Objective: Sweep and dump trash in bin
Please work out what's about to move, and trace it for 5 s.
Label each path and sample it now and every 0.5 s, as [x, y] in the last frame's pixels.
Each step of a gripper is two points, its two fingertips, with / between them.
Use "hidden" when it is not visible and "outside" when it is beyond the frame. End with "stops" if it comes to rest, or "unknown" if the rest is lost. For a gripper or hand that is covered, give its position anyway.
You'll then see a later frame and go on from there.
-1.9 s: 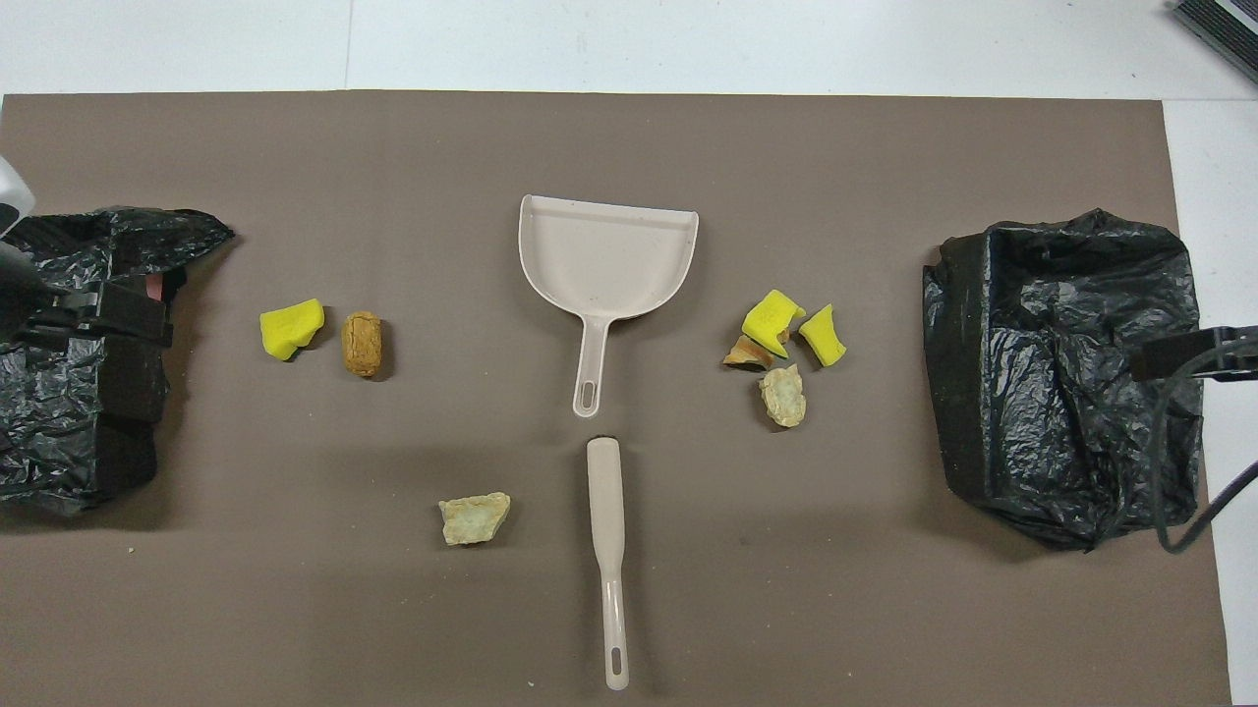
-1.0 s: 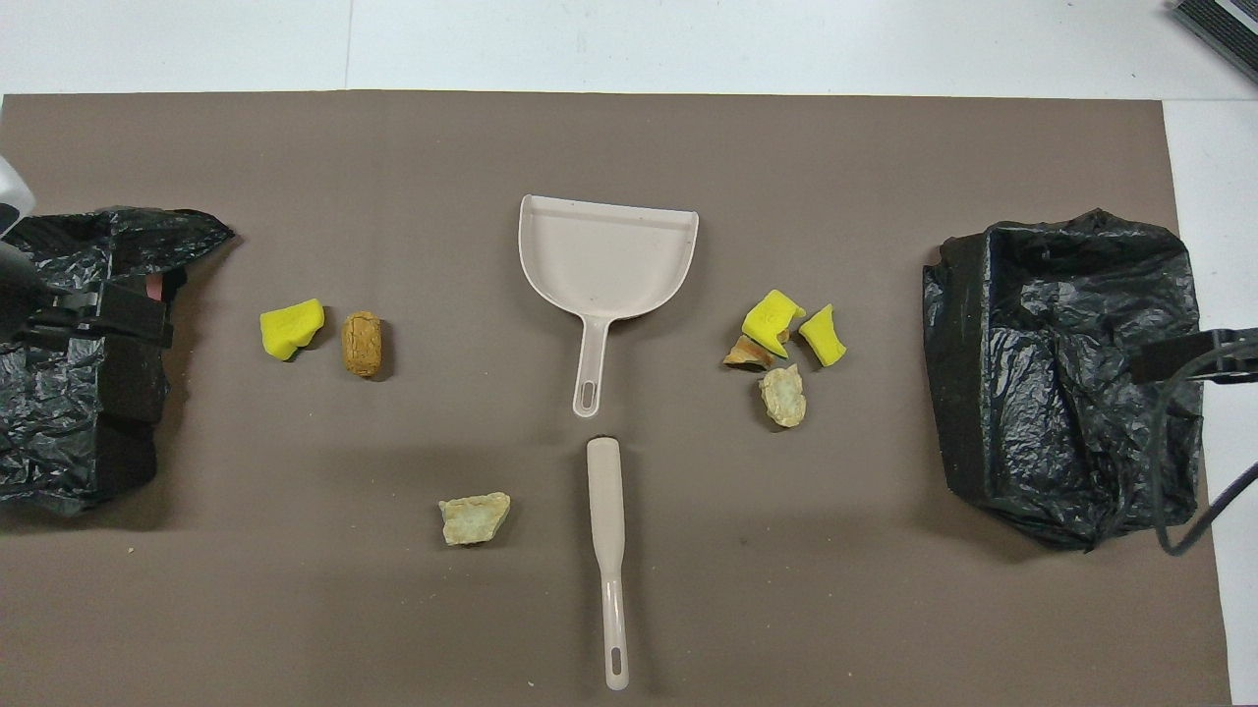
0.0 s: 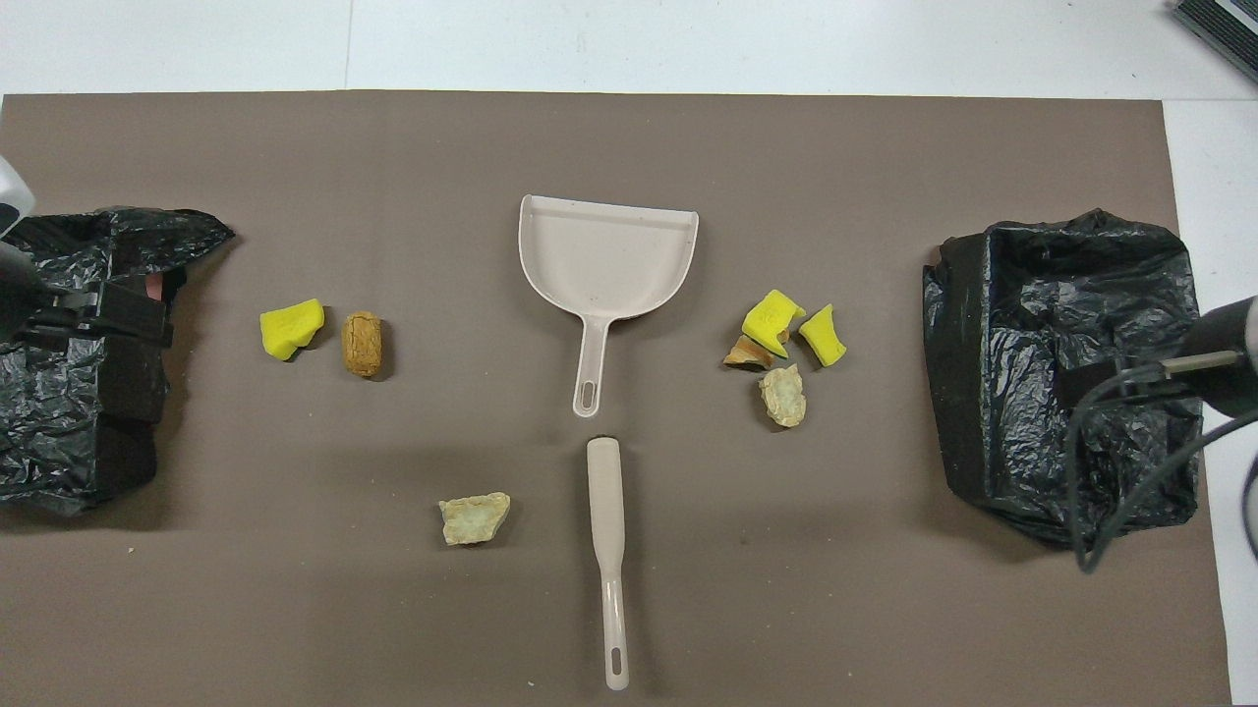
beige dustpan: [605, 271] [605, 271] [605, 271] [605, 271] [605, 271] [605, 271] [605, 271] [606, 271] [612, 266] [638, 266] [676, 320]
robot's left gripper: [161, 334]/[59, 338] [161, 334]/[59, 338] [161, 334]/[59, 338] [161, 334]/[59, 338] [161, 334]/[59, 338] [161, 334]/[59, 338] [161, 334]/[59, 338] [98, 289]/outside [162, 372]/[55, 370] [447, 448]/[366, 428] [601, 543]/[523, 525]
robot's right gripper: [1154, 381]/[1050, 392] [963, 362]/[870, 366] [767, 374]/[685, 362] [669, 380]/[591, 361] [642, 380]/[568, 366] [635, 380]/[562, 367] [633, 372]/[560, 365] [628, 372]/[569, 368] [634, 355]/[609, 357] [769, 366]/[746, 383] [830, 346]/[823, 371]

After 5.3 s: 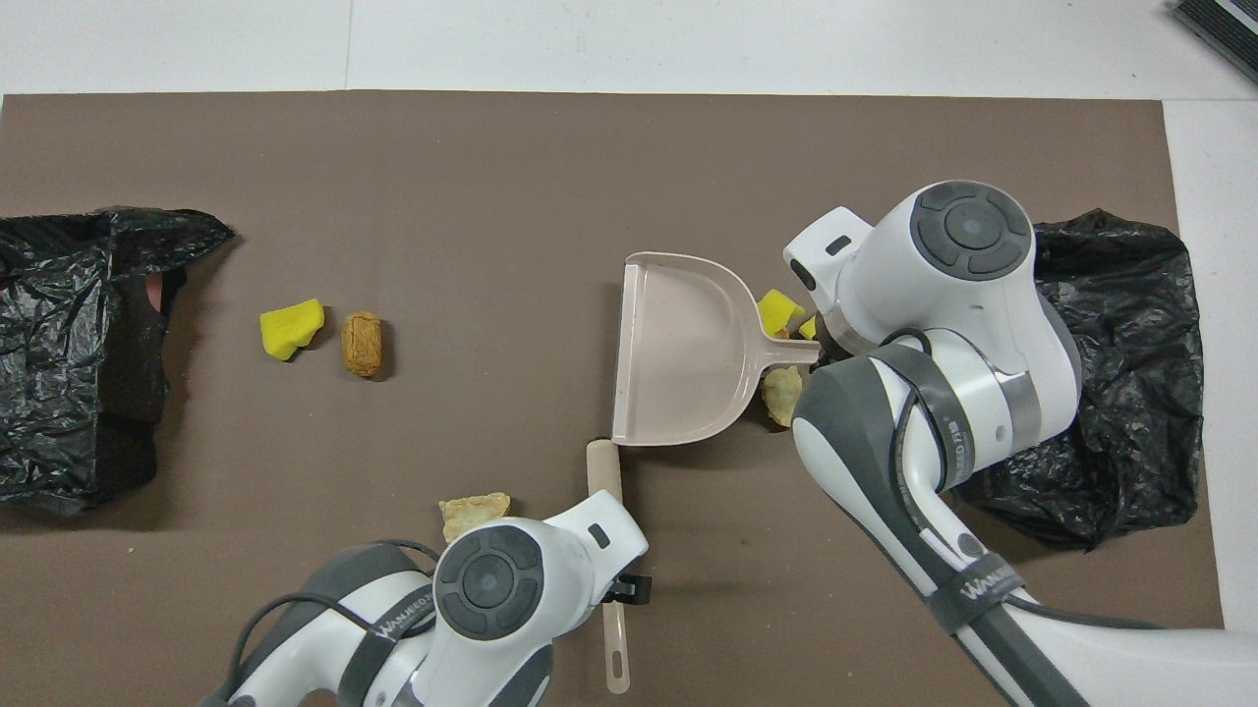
beige dustpan: [696, 350] [694, 359] [696, 360] [674, 356] [629, 360] [599, 378] [599, 385] [600, 385] [607, 390] [630, 405] [638, 429]
beige hand brush: [609, 558] [611, 562] [585, 545] [504, 479] [374, 404] [233, 363] [280, 383] [424, 428] [515, 473] [500, 517] [476, 573]
yellow sponge piece: [291, 328] [291, 328] [291, 328] [291, 328] [291, 328] [291, 328] [324, 328] [470, 378] [585, 417] [626, 432] [648, 456]
brown oblong nugget: [364, 344] [364, 344] [364, 344] [364, 344] [364, 344] [364, 344] [364, 344] [493, 352] [591, 362] [619, 373] [631, 396]
robot's left gripper: [625, 582]/[550, 572] [635, 603]/[581, 601] [612, 600]/[592, 600] [529, 516]/[507, 518] [392, 437]/[370, 440] [245, 401]/[223, 402] [279, 420]/[258, 420] [433, 457]/[414, 455] [554, 499]/[534, 497] [542, 530]/[521, 538] [510, 578]/[493, 595]
robot's right gripper: [818, 341]/[817, 366] [815, 341]/[815, 367] [815, 342]/[815, 368] [809, 342]/[808, 367] [724, 371]/[718, 394] [708, 383]/[703, 407] [710, 388]/[706, 412] [713, 389]/[709, 413] [713, 389]/[709, 413] [726, 380]/[724, 404] [760, 397]/[763, 423]

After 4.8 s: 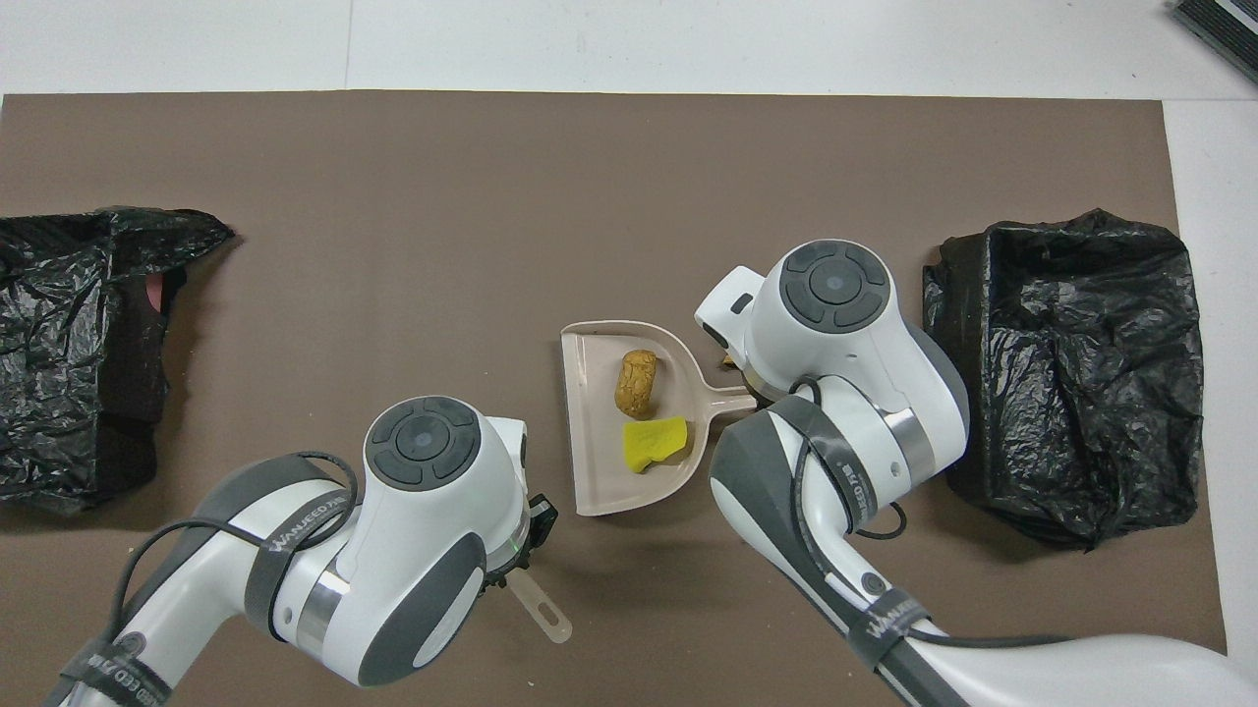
beige dustpan: [645, 414] [629, 447] [624, 451] [623, 450] [623, 448] [672, 414] [834, 347] [1032, 351] [1154, 423] [1183, 435] [1172, 409]
beige hand brush: [489, 546] [471, 597] [509, 567] [532, 531] [516, 491] [507, 484] [539, 527] [595, 585] [588, 581] stops
yellow sponge piece: [655, 442] [638, 474] [629, 479] [631, 477] [638, 474] [686, 446] [840, 390] [1030, 397] [1155, 454] [1145, 451] [1097, 448]
brown oblong nugget: [637, 381] [621, 416] [614, 420] [625, 416] [638, 408] [695, 376] [862, 316] [1051, 318] [1158, 370] [1068, 388] [1050, 406]
pale angular food scrap: hidden [485, 511] [524, 484] [574, 455] [592, 441] [645, 405] [802, 335] [987, 339] [1090, 400] [1019, 421] [1004, 426]
robot's left gripper: [519, 559]/[501, 574] [495, 619]/[479, 636] [529, 590]/[510, 601] [610, 577]/[590, 580] [549, 530]/[529, 534] [521, 512]/[500, 515] [552, 563]/[530, 565] [613, 626]/[592, 630] [610, 607]/[571, 616] [588, 499]/[516, 521] [497, 373]/[421, 392]
robot's right gripper: [759, 383]/[762, 408] [739, 430]/[741, 455] [732, 430]/[734, 455] [733, 431]/[734, 455] [733, 430]/[734, 455] [771, 413]/[770, 438] [984, 356]/[979, 385] [1193, 370]/[1191, 400] outside outside outside

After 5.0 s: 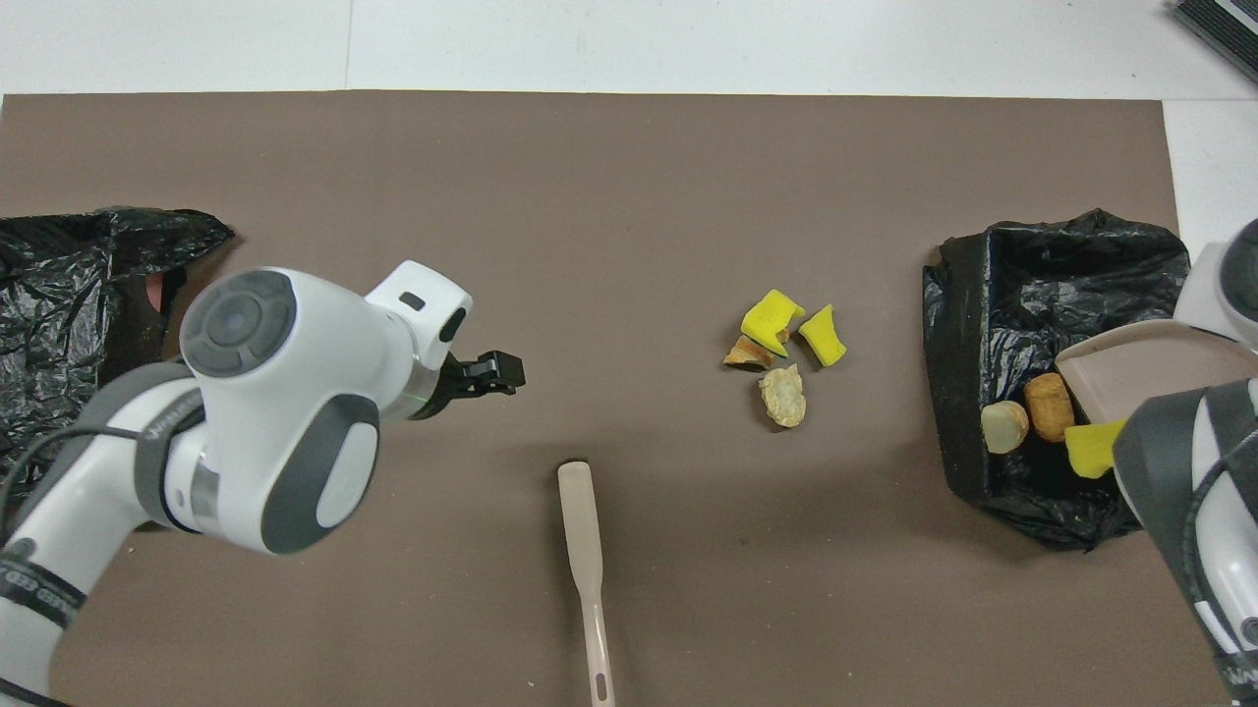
beige dustpan: [1172, 409] [1172, 409] [1106, 383] [869, 316] [693, 252] [573, 257] [562, 266] [556, 275] stops
yellow sponge piece: [1097, 448] hidden hidden hidden [1093, 477] stops
robot's left gripper: [502, 378]/[427, 397] [341, 328]/[257, 333] [196, 328]/[87, 330] [166, 327]/[56, 332] stops
robot's right gripper: outside outside outside [998, 416]/[964, 434] [682, 364]/[652, 364] [571, 369]/[545, 367] [568, 363]/[543, 362] [580, 366]/[535, 367] [612, 399]/[529, 404] [625, 573]/[542, 588] [645, 608]/[570, 626]

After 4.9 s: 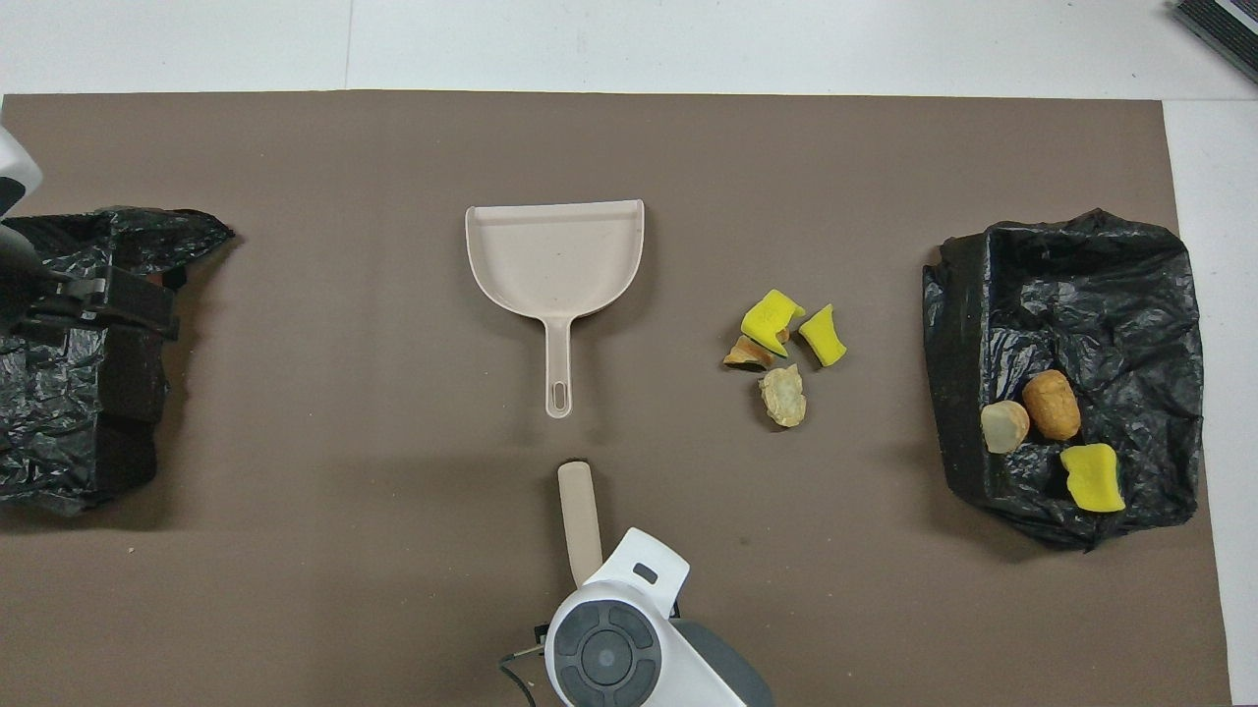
beige dustpan: [556, 275] [556, 275] [556, 275] [556, 275] [556, 275] [547, 277] [518, 274] [518, 265] [519, 289] [540, 332] [562, 376]
beige hand brush: [586, 577] [586, 577] [590, 581] [643, 574] [775, 489] [876, 370] [854, 357] [791, 381] [769, 388] [753, 392] [696, 408]
yellow sponge piece: [771, 320] [771, 320] [771, 320] [771, 320] [771, 320] [771, 320] [771, 320] [738, 330] [710, 335] [693, 337] [638, 348]
small yellow sponge piece: [822, 336] [822, 336] [822, 336] [822, 336] [822, 336] [822, 336] [817, 337] [768, 352] [744, 359] [727, 362] [665, 380]
orange-brown bread crust: [747, 353] [747, 353] [747, 353] [747, 353] [747, 353] [747, 353] [747, 353] [707, 363] [681, 368] [669, 376] [625, 398]
pale oval food scrap: [782, 397] [782, 397] [782, 397] [782, 397] [782, 397] [782, 397] [782, 397] [761, 401] [748, 403] [738, 408] [712, 424]
robot's left gripper: [167, 327]/[57, 332] [253, 337]/[146, 334] [433, 331]/[340, 334] [562, 333]/[487, 341] [593, 352]/[524, 360] [567, 363]/[543, 365] [505, 360]/[479, 356] [452, 336]/[430, 322] [410, 328]/[399, 305] [438, 364]/[433, 339] [465, 399]/[462, 373]
robot's right gripper: [646, 605]/[571, 624] [635, 615]/[566, 635] [612, 622]/[592, 627] [666, 621]/[645, 626] [786, 548]/[763, 550] [918, 397]/[896, 402] [879, 382]/[859, 385] [800, 417]/[780, 418] [785, 422]/[765, 422] [771, 427]/[752, 427] [698, 452]/[679, 451]

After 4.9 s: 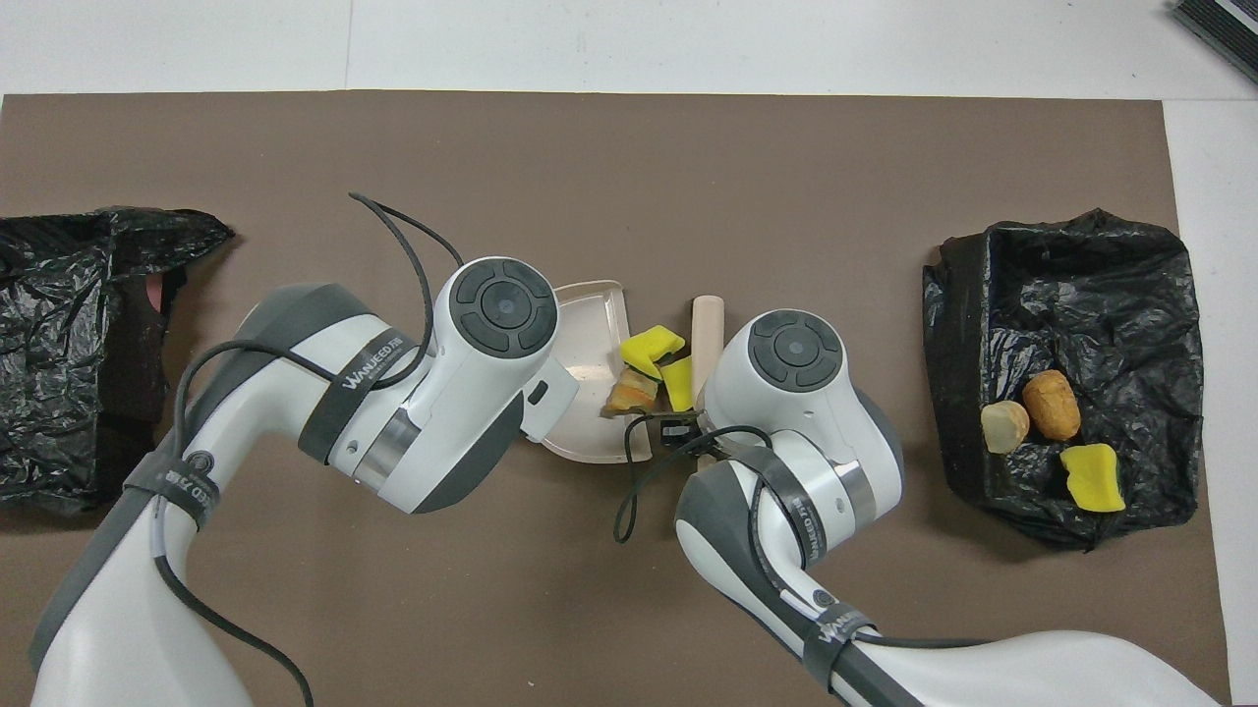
beige dustpan: [560, 375] [568, 379] [583, 393] [588, 407] [594, 419] [595, 415] [574, 388] [553, 363] [500, 339] [486, 333] [418, 310]
beige hand brush: [706, 412] [651, 389] [737, 416] [734, 463] [710, 494] [663, 480] [711, 479] [736, 471] [727, 473] [667, 512] [623, 546]
yellow sponge piece: [651, 350] [581, 340] [588, 349] [590, 362] [590, 375] [581, 376] [568, 341] [544, 317] [496, 293] [482, 287] [416, 263]
small yellow sponge piece: [678, 383] [606, 367] [628, 392] [633, 408] [626, 426] [592, 431] [585, 391] [561, 367] [511, 344] [500, 338] [432, 317]
orange-brown bread crust: [631, 395] [598, 414] [611, 437] [612, 451] [609, 465] [592, 469] [573, 445] [552, 423] [503, 403] [493, 398] [429, 380]
pale oval food scrap: [712, 424] hidden [710, 424] [696, 426] [670, 425] [628, 413] [649, 397] [631, 375] [574, 343] [563, 338] [497, 308]
robot's left gripper: [462, 397]/[459, 372] [470, 399]/[467, 374] [483, 410]/[481, 384] [491, 404]/[491, 378] [484, 433]/[485, 407] [493, 433]/[492, 409] [459, 405]/[458, 381] [440, 386]/[438, 362] [379, 364]/[378, 338] [378, 364]/[377, 339] [304, 347]/[302, 320]
robot's right gripper: [718, 449]/[699, 448] [653, 435]/[634, 433] [745, 470]/[723, 467] [793, 559]/[772, 557] [711, 540]/[692, 540] [666, 532]/[645, 532] [726, 539]/[704, 539] [755, 532]/[732, 533] [749, 532]/[726, 534] [677, 583]/[654, 582] [622, 597]/[601, 596]

